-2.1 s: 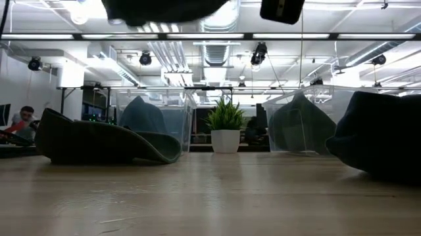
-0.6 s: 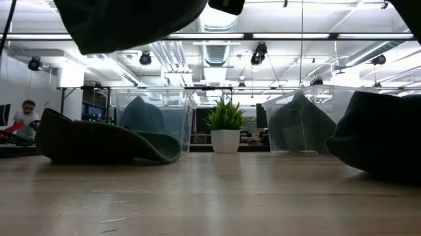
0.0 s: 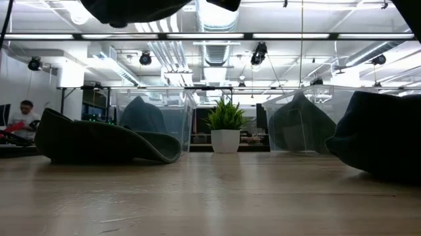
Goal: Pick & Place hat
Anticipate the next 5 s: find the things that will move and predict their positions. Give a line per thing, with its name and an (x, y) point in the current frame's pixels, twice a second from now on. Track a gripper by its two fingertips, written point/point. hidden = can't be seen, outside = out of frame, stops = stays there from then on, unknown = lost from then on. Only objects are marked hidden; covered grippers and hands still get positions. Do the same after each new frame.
dark blue cap: (132, 7) (123, 5) (129, 10) (138, 28) (152, 56) (155, 83) (152, 103) (169, 108) (165, 110) stops
clear plastic bin: (153, 121) (153, 121) (153, 121) (153, 121) (153, 121) (153, 121) (159, 122) (176, 123) (173, 122) (169, 122) (169, 122)
dark blue cap: (143, 126) (143, 126) (143, 126) (143, 126) (143, 126) (144, 127) (151, 129) (170, 132) (167, 131) (162, 130) (162, 130)
robot's left gripper: outside outside outside outside (144, 42)/(144, 42) (149, 69)/(149, 69) (155, 89)/(155, 89) (160, 90)/(160, 90) (148, 103)/(154, 103) (154, 76)/(160, 74) (149, 34)/(154, 29)

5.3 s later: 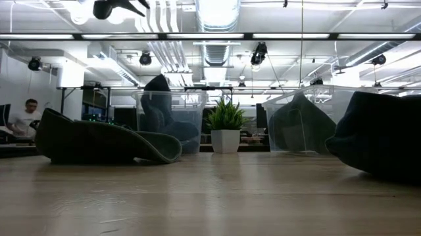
dark blue cap: (380, 136) (380, 136) (380, 136) (380, 136) (380, 136) (370, 112) (323, 17) (286, 5) (278, 6) hidden hidden
robot's left gripper: (144, 16)/(148, 10) (149, 4)/outside outside outside outside outside outside outside outside outside outside

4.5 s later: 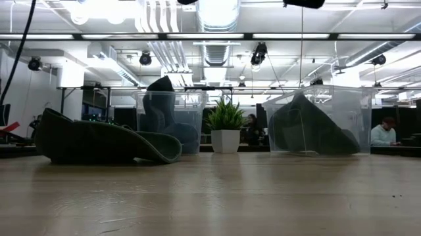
dark blue cap: hidden hidden hidden (239, 5) (220, 2) hidden (253, 5) (232, 5) (260, 3) (274, 3) (274, 5)

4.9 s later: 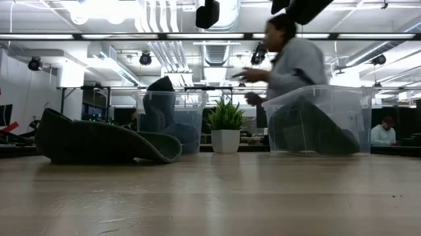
dark blue cap: (280, 3) (249, 11) (219, 20) (195, 24) (175, 27) (168, 25) (164, 20) (168, 15) (176, 17) (192, 54) (174, 76)
robot's left gripper: outside outside outside outside outside outside outside outside outside (178, 43)/(179, 42) (165, 62)/(165, 62)
robot's right gripper: outside outside outside (219, 14)/(219, 14) (201, 16)/(201, 16) (199, 7)/(199, 7) outside outside/(210, 3) outside outside outside

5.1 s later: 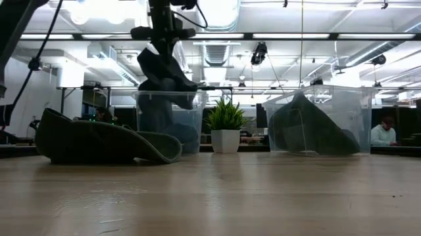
dark blue cap: (168, 79) (172, 84) (175, 90) (178, 94) stops
olive green cap: (104, 140) (104, 140) (104, 140) (104, 140) (104, 140) (104, 140) (103, 140) (101, 140) (98, 140) (94, 138) (83, 127)
robot's left gripper: (165, 63)/(166, 63) (172, 81)/(173, 81) (169, 78)/(173, 78) (158, 54)/(165, 54) (151, 26)/(159, 22) (147, 6)/outside outside stops
robot's right gripper: outside outside outside outside outside/(258, 11) (201, 8)/(214, 39) (193, 99)/(212, 120) (157, 134)/(177, 150) (167, 134)/(186, 148) (157, 135)/(173, 151) (158, 146)/(161, 148)

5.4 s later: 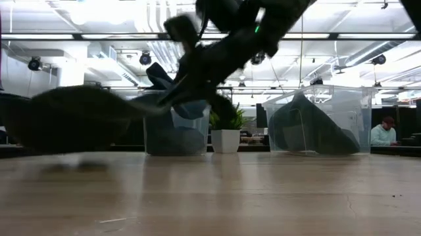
olive green cap: (74, 119) (105, 82) (137, 45) (159, 14) (157, 10) (159, 10) (173, 5) (190, 3) (193, 1) hidden hidden
robot's right gripper: (159, 105)/(160, 106) (226, 14)/(226, 15) outside outside outside outside outside outside outside outside outside

